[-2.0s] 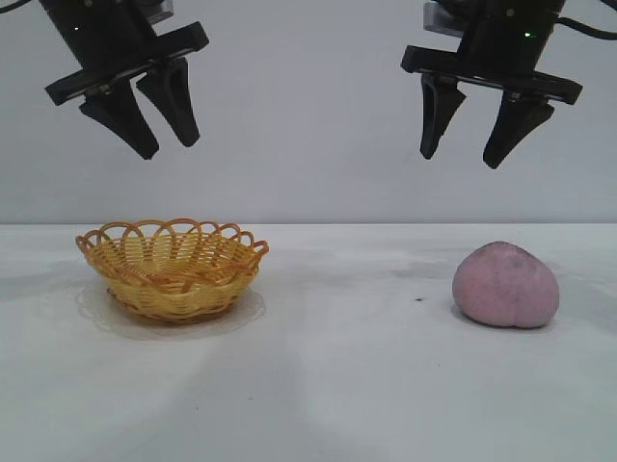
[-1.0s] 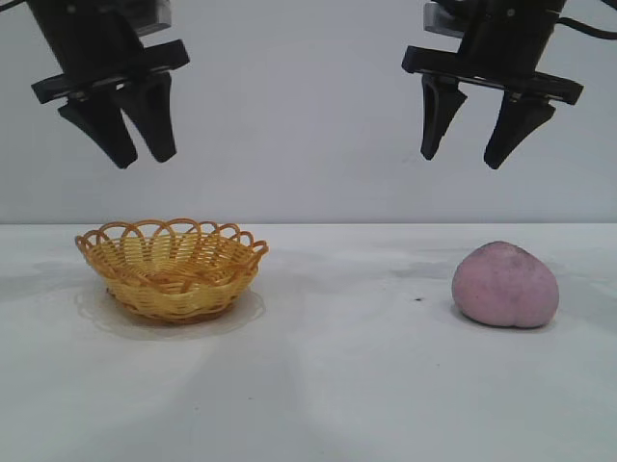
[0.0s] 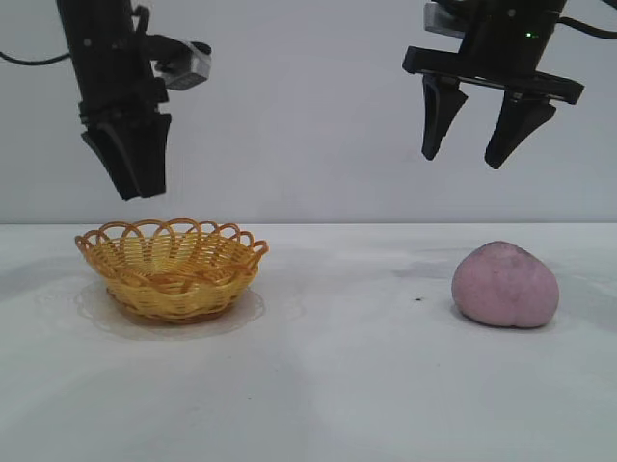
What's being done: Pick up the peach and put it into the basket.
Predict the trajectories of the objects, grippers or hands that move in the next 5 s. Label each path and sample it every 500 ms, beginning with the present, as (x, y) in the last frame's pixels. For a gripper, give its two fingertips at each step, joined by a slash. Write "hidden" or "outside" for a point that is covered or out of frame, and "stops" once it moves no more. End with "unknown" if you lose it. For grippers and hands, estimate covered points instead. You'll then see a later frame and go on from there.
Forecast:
yellow wicker basket: (172, 269) (172, 269) (181, 266) (220, 236) (249, 186) (273, 218) (282, 257) (287, 278) stops
left gripper: (131, 197)/(151, 194) (133, 230)/(151, 229) (134, 246)/(151, 249) (147, 213)/(161, 215) (153, 168)/(169, 157) (165, 211)/(189, 194) (167, 258)/(203, 237) (147, 277)/(213, 246) (90, 206)/(168, 189) (0, 199)/(58, 193) outside
right gripper: (428, 157)/(494, 167) (431, 158)/(495, 166) (431, 158)/(496, 166) (432, 158)/(496, 165) (433, 158)/(498, 164) (433, 158)/(497, 164) (432, 157)/(497, 164) (432, 157)/(497, 164) (434, 159)/(498, 165) (446, 166)/(511, 171) (459, 175)/(526, 179)

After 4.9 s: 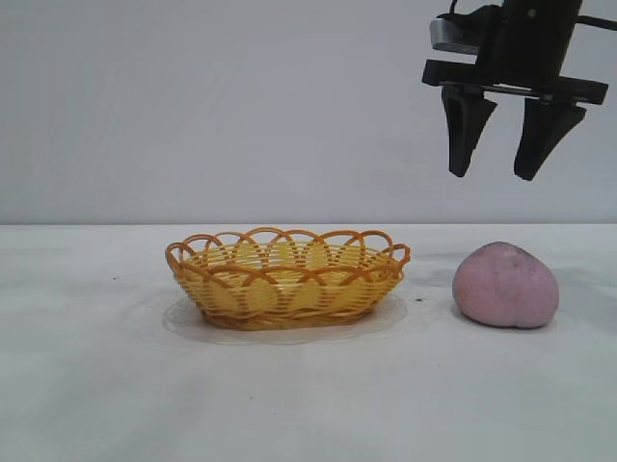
right gripper: (458, 174)/(524, 178) (465, 179)/(532, 182) (465, 179)/(532, 182) (467, 178)/(533, 181) (473, 178)/(529, 180) (481, 180)/(534, 181) (490, 183)/(543, 183) (476, 135)/(531, 139) (448, 106)/(505, 113) (477, 174)/(538, 178) (471, 225)/(526, 226)

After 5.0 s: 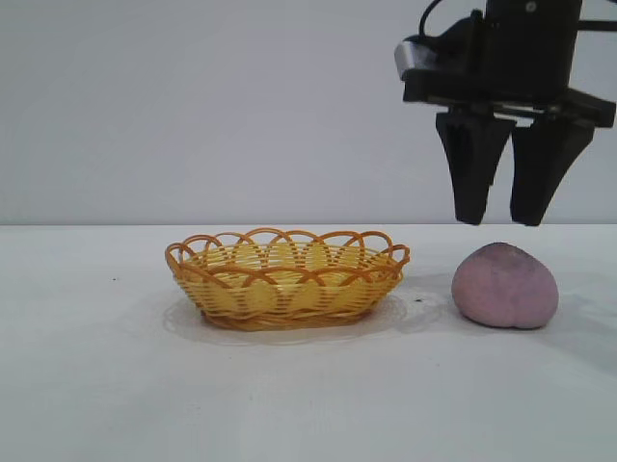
pink peach: (505, 287) (509, 285) (503, 246) (469, 155) (340, 186) (308, 263) stops
right gripper: (469, 222)/(526, 224) (489, 257)/(522, 250) (495, 225)/(517, 216) (463, 131)/(487, 119) (337, 160)/(359, 151) (296, 231)/(333, 229) (300, 206)/(372, 206) (462, 178)/(526, 178) (574, 168)/(615, 170) outside outside

